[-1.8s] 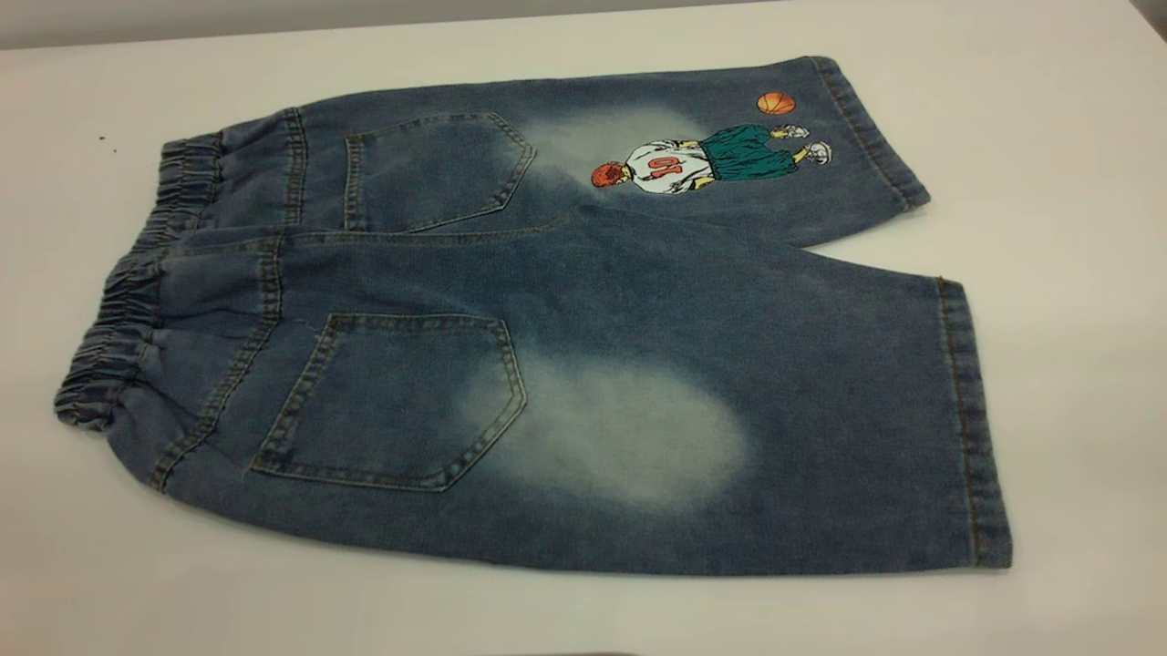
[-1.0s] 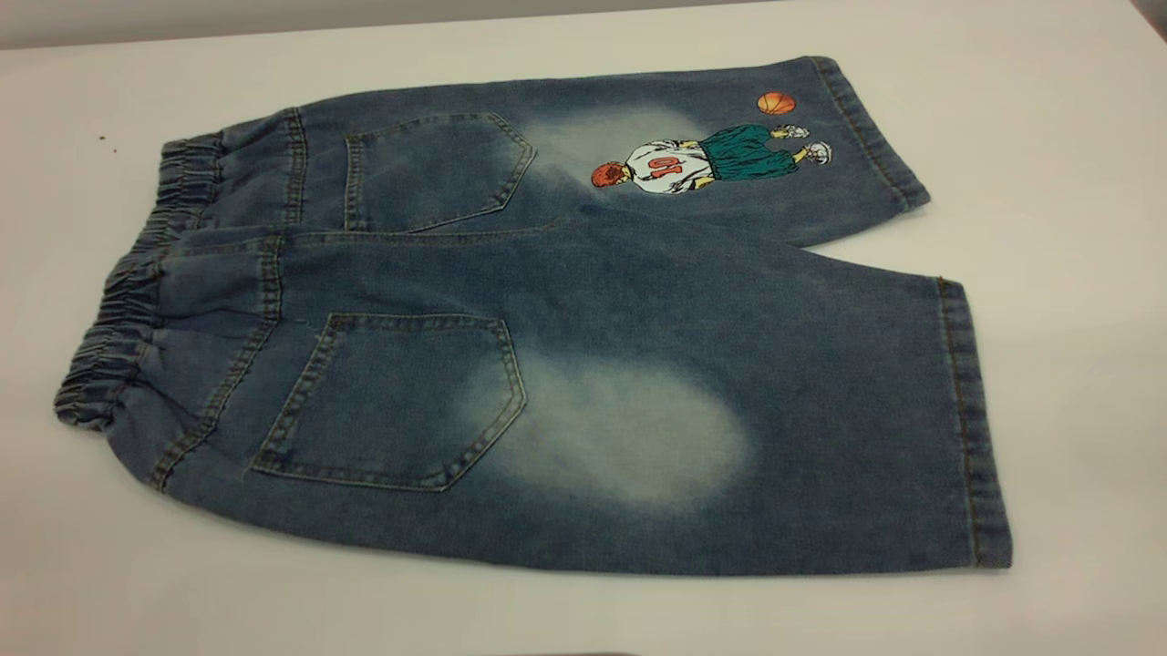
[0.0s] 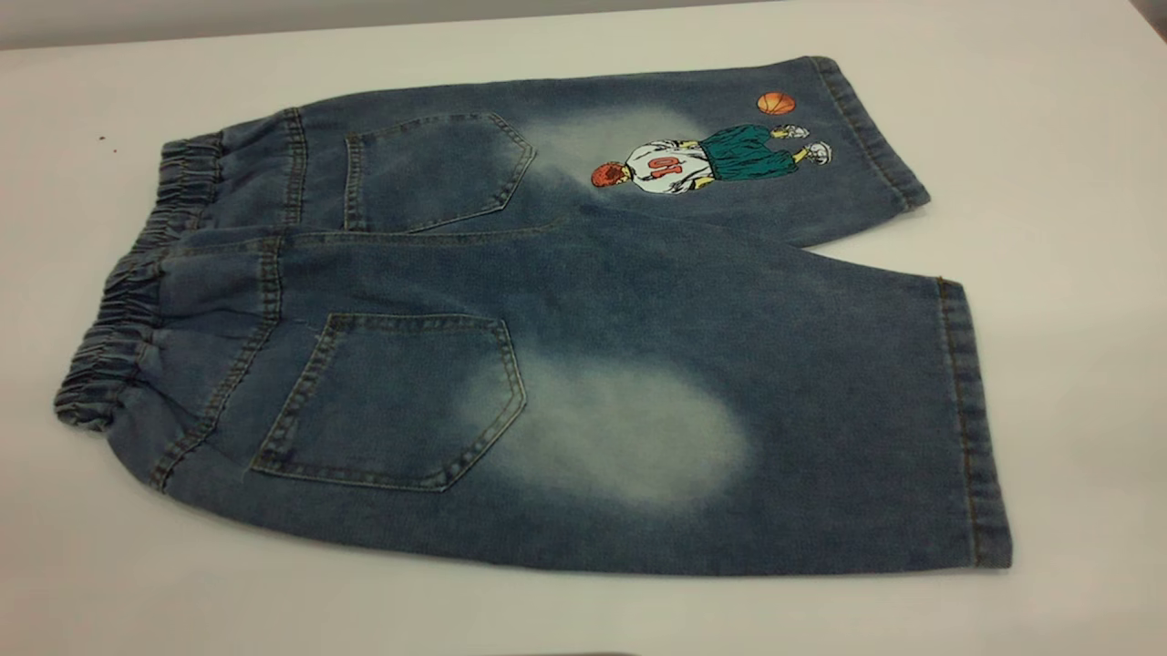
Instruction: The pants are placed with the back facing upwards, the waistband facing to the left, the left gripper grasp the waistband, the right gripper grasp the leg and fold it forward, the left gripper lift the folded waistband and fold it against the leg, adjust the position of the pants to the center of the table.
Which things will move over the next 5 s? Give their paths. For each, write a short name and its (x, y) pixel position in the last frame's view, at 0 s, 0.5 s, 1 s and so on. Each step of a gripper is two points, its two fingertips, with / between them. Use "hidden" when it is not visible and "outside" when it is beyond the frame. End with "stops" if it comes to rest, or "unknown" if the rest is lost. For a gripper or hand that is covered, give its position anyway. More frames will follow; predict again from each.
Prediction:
left gripper: outside outside outside outside (130, 379)/(25, 399) (172, 397)/(78, 420) (184, 384)/(120, 401) (191, 368)/(161, 377) (195, 359)/(182, 364) stops
right gripper: outside outside outside outside outside outside outside outside (960, 542)/(1068, 608) (904, 550)/(996, 619) (866, 513)/(927, 576)

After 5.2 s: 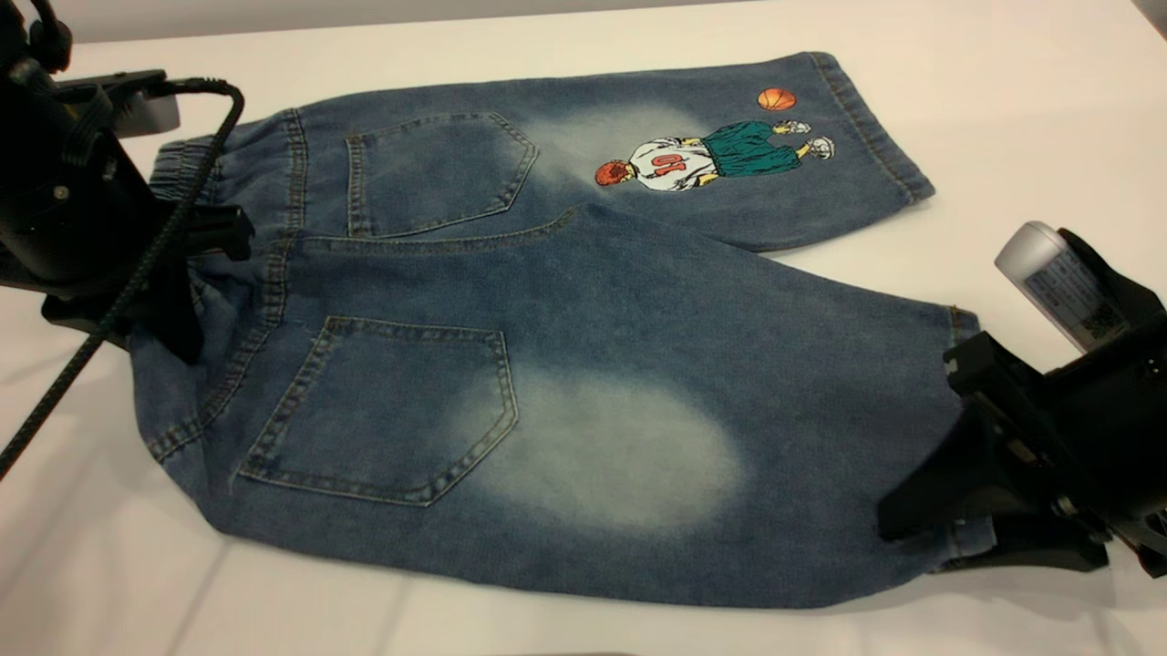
blue denim shorts: (551, 337) (526, 327) (505, 279) (512, 234) (519, 189) (526, 151) (529, 142) (534, 137) (536, 137) (534, 135) (526, 128)
left gripper: (195, 359)/(182, 364) (169, 303)/(156, 307) (160, 270)/(148, 275) (188, 209)/(174, 221) (215, 147)/(201, 167) (239, 99)/(226, 125) (251, 100)/(243, 129) (263, 100)/(254, 127) (273, 98)/(260, 131) (282, 71)/(251, 144) (288, 42)/(246, 111)
right gripper: (881, 521)/(917, 567) (809, 430)/(828, 456) (762, 199)/(771, 224) outside outside outside outside (806, 7)/(813, 22) (816, 21)/(823, 35) (809, 41)/(819, 49) (791, 44)/(807, 48)

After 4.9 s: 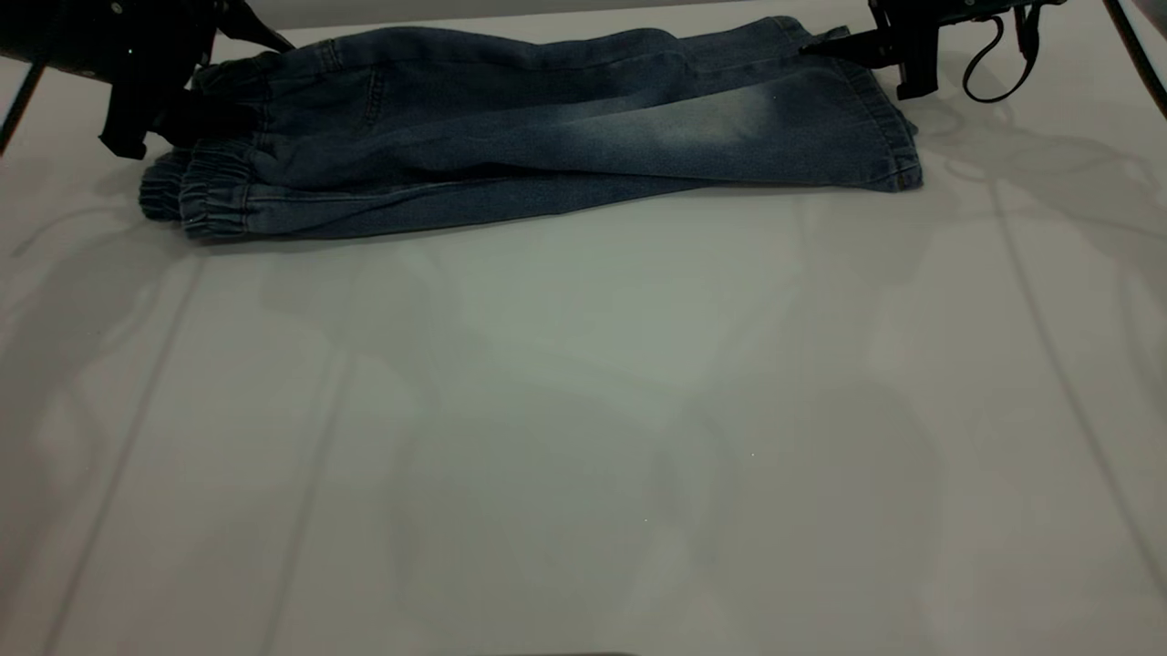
blue denim shorts: (527, 128) (524, 129) (523, 129) (523, 129) (523, 129) (523, 130) (522, 131) (515, 127) (507, 127) (502, 147) (555, 171)
left gripper: (294, 49)/(255, 122) (270, 18)/(217, 74) (260, 11)/(198, 59) (244, 103)/(174, 157) (252, 176)/(174, 237) (264, 194)/(199, 245) (255, 191)/(229, 218) outside outside outside (562, 49)/(549, 64)
right gripper: (800, 49)/(815, 53) (761, 26)/(781, 34) (720, 7)/(749, 31) (659, 24)/(707, 65) (630, 41)/(690, 88) (619, 41)/(683, 88) (600, 35)/(666, 81) (523, 103)/(593, 133) (443, 182)/(518, 193) outside outside

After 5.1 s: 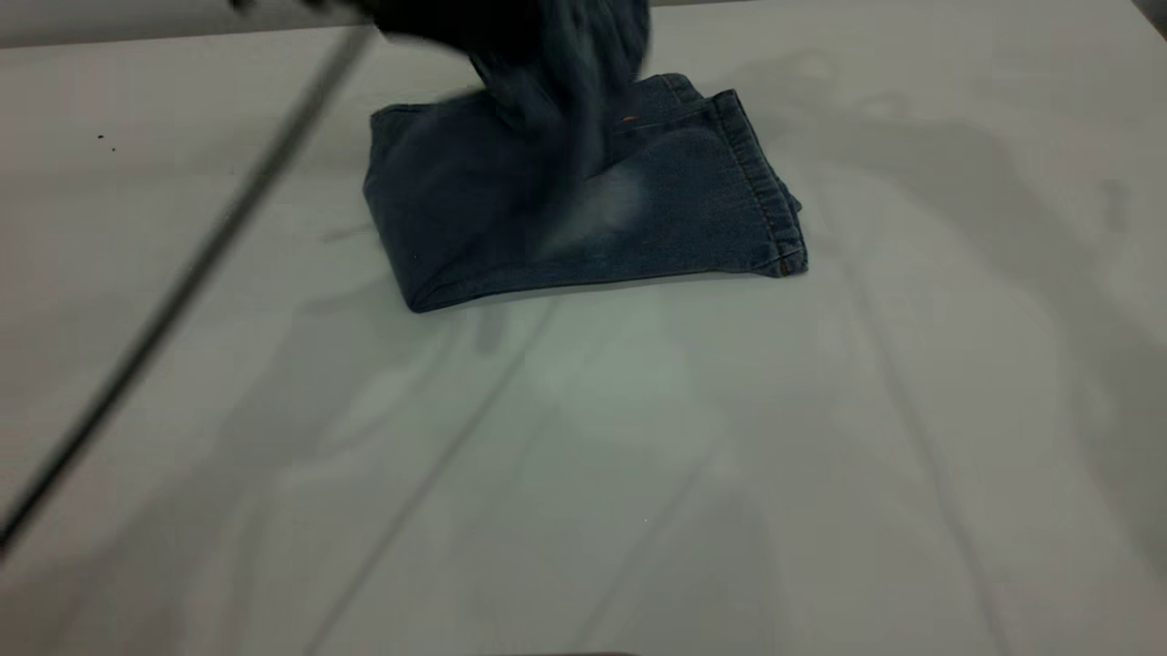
blue denim shorts: (571, 177) (586, 177) (589, 191) (589, 191) (595, 198) (574, 216) stops
left gripper: (562, 49)/(549, 64) (613, 109)/(596, 124) outside outside outside outside outside outside outside outside outside
right gripper: outside outside outside (556, 149)/(633, 115) (569, 214)/(645, 176) (544, 220)/(631, 189) outside outside outside outside outside

